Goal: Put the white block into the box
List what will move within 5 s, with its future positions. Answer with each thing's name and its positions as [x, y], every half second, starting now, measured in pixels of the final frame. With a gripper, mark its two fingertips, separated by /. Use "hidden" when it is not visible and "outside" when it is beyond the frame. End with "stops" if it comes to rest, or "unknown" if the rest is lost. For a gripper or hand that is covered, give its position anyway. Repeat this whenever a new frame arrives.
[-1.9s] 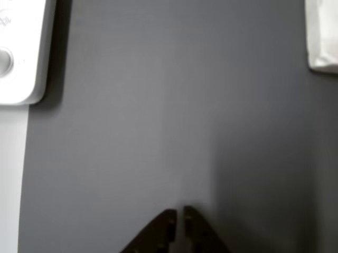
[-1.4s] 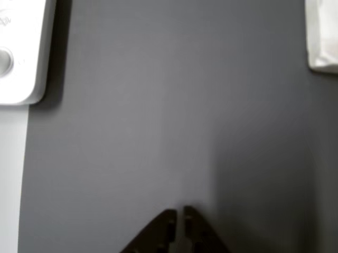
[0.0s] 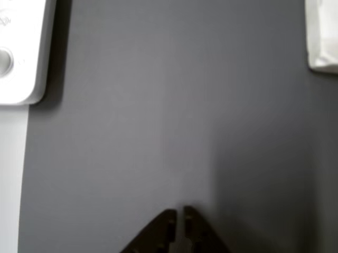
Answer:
white block: [330, 27] [313, 27] [295, 27] [278, 27] [248, 59] [219, 90] [190, 121] [177, 150] [165, 155] [168, 165] [160, 181]

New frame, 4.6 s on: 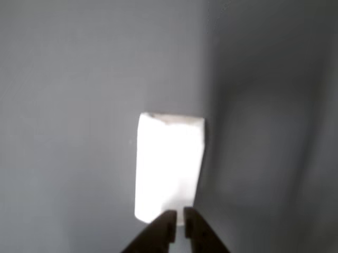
white block: [169, 168] [158, 184] [143, 177] [140, 168] [135, 181] [130, 194] [129, 202] [128, 214] [129, 217] [130, 218] [134, 217]
black two-finger gripper: [172, 211]/[188, 208] [172, 211]/[189, 209] [119, 206]/[188, 207] [76, 209]/[187, 206] [70, 210]/[187, 206] [64, 211]/[187, 207] [70, 210]/[187, 207] [70, 210]/[187, 206] [69, 210]/[187, 206] [70, 210]/[187, 206] [73, 209]/[187, 206]

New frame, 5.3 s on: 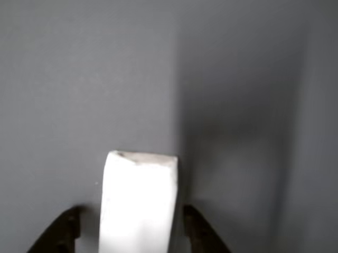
white block: [137, 216] [145, 219] [155, 218] stops
black two-finger gripper: [76, 208]/[187, 206] [106, 203]/[187, 206] [118, 204]/[190, 207] [121, 204]/[191, 207] stops

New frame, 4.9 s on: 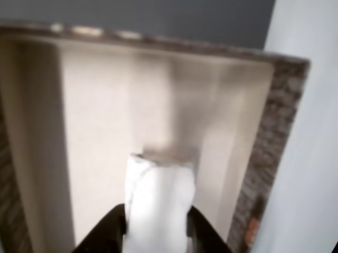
white block: [158, 218] [158, 218] [151, 216] [144, 203] [130, 185] [153, 186] [200, 197] [295, 232] hidden hidden hidden
black two-finger gripper: [121, 204]/[191, 207] [121, 204]/[191, 207] [112, 204]/[189, 207] [85, 207]/[187, 207] [75, 209]/[187, 207] [74, 209]/[187, 207] [104, 206]/[187, 207] [162, 210]/[188, 208] [170, 211]/[188, 208] stops

